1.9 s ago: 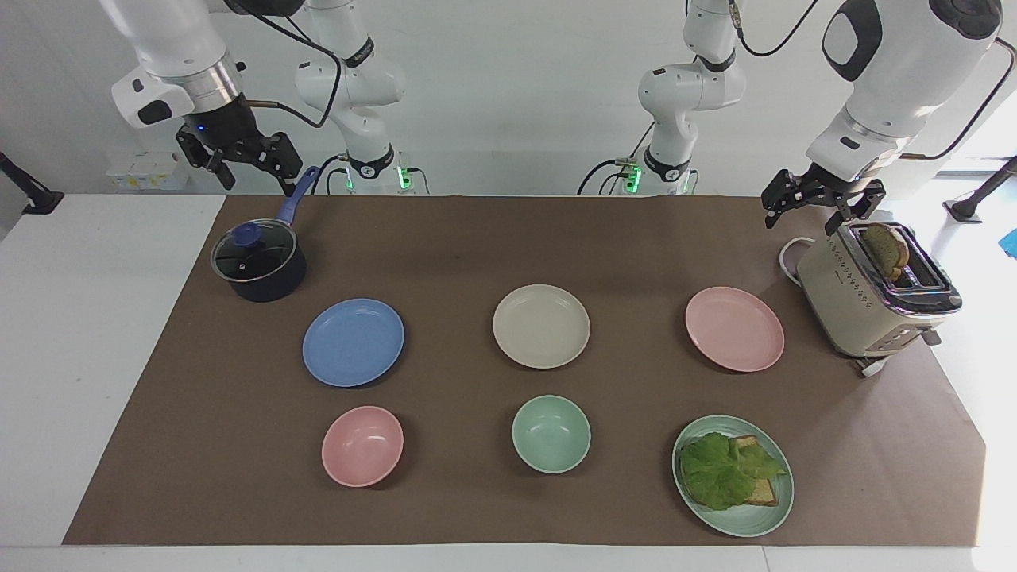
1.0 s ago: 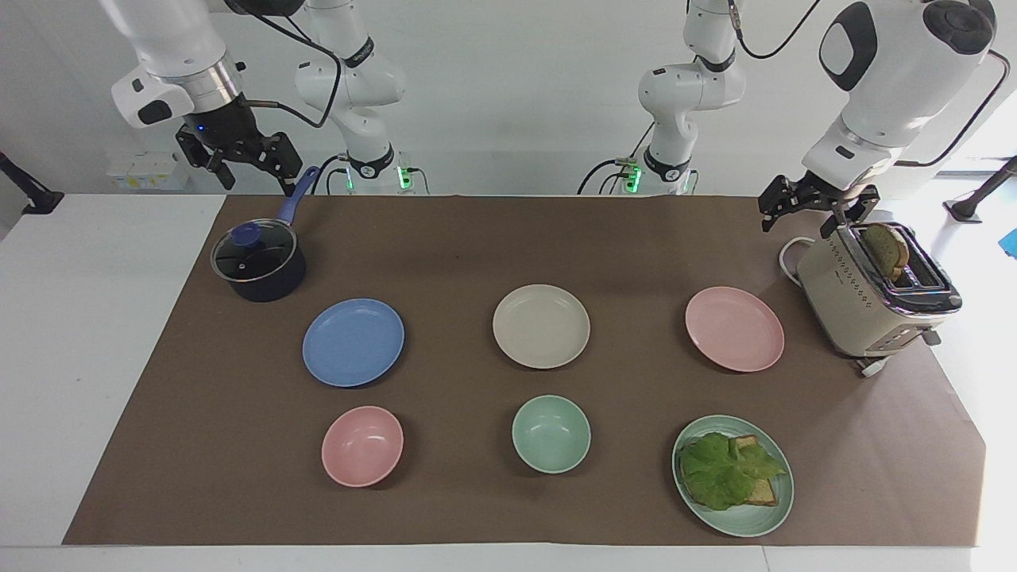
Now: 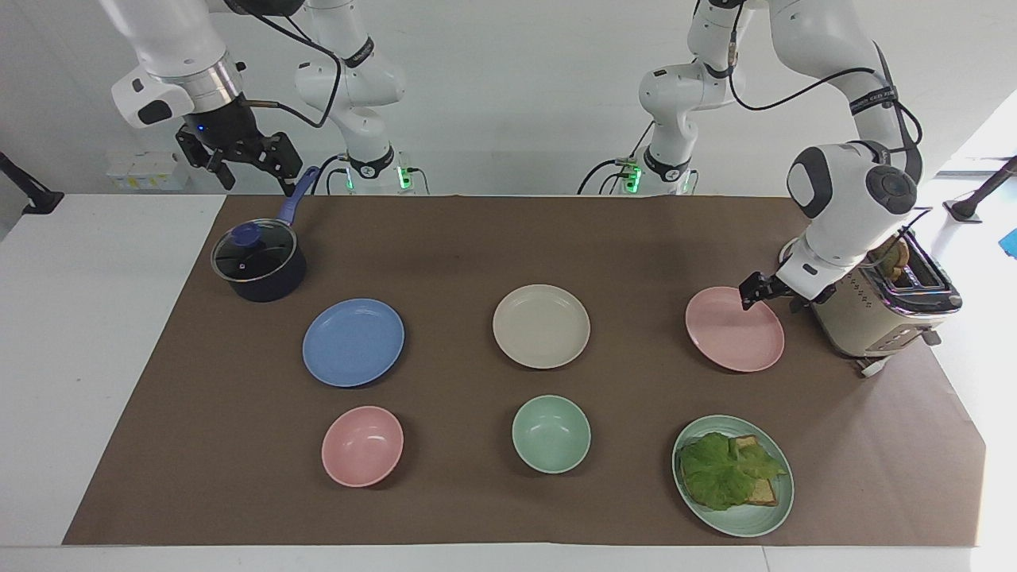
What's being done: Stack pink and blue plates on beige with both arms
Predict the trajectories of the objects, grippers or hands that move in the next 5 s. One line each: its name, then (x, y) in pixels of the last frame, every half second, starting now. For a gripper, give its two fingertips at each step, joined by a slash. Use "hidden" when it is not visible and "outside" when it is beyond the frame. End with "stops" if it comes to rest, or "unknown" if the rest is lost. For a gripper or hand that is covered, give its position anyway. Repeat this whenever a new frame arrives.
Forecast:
pink plate: (734, 329) (734, 329) (734, 329) (734, 329) (729, 327) (702, 307) (621, 286) (557, 299) (543, 319) stops
robot's left gripper: (749, 312)/(792, 312) (750, 313)/(788, 306) (757, 308)/(792, 297) (756, 312)/(784, 301) (763, 309)/(768, 306) (754, 286)/(756, 286) (657, 264)/(658, 264) (590, 286)/(591, 286) (581, 296)/(604, 291) (636, 300)/(676, 293) (717, 286)/(763, 284)
robot's right gripper: (232, 185)/(289, 192) (230, 185)/(287, 192) (229, 185)/(285, 192) (225, 190)/(282, 196) (224, 193)/(280, 200) (222, 210)/(277, 218) (230, 242)/(284, 248) (243, 296)/(296, 300) (236, 335)/(287, 336) (252, 343)/(299, 344) (277, 342)/(319, 339)

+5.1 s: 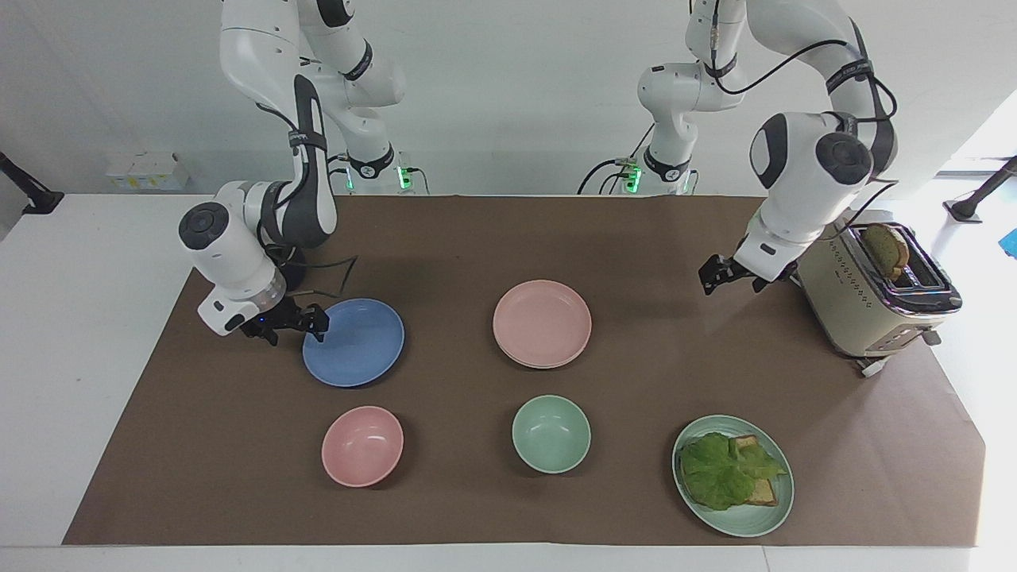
blue plate: (353, 342) (353, 342) (359, 342) (376, 335) (436, 306) (503, 299) (532, 307) (538, 314) stops
robot's left gripper: (729, 274)/(777, 273) (730, 224)/(784, 227) (752, 220)/(806, 221) (775, 221)/(828, 219) stops
robot's right gripper: (283, 342)/(318, 339) (298, 344)/(320, 341) (314, 344)/(316, 344) (321, 332)/(323, 331) (382, 304)/(385, 304) (453, 294)/(455, 294) (482, 303)/(484, 303) (491, 311)/(493, 311) (478, 312)/(507, 311) (415, 297)/(462, 296) (307, 248)/(357, 253)

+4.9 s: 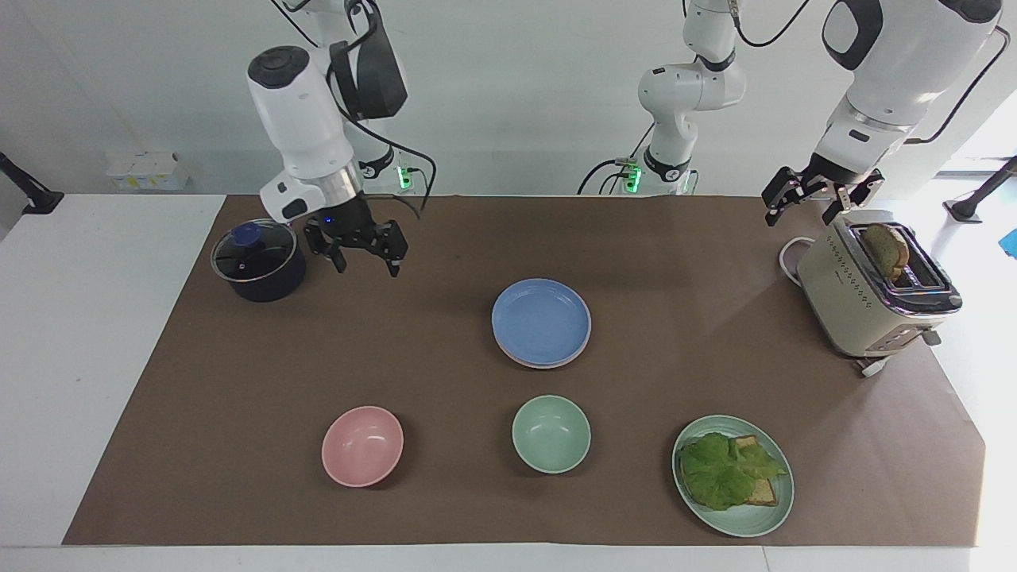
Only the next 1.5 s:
robot's right gripper: (326, 259)/(375, 263) (254, 223)/(310, 228) (236, 201)/(293, 207) (241, 197)/(299, 201)

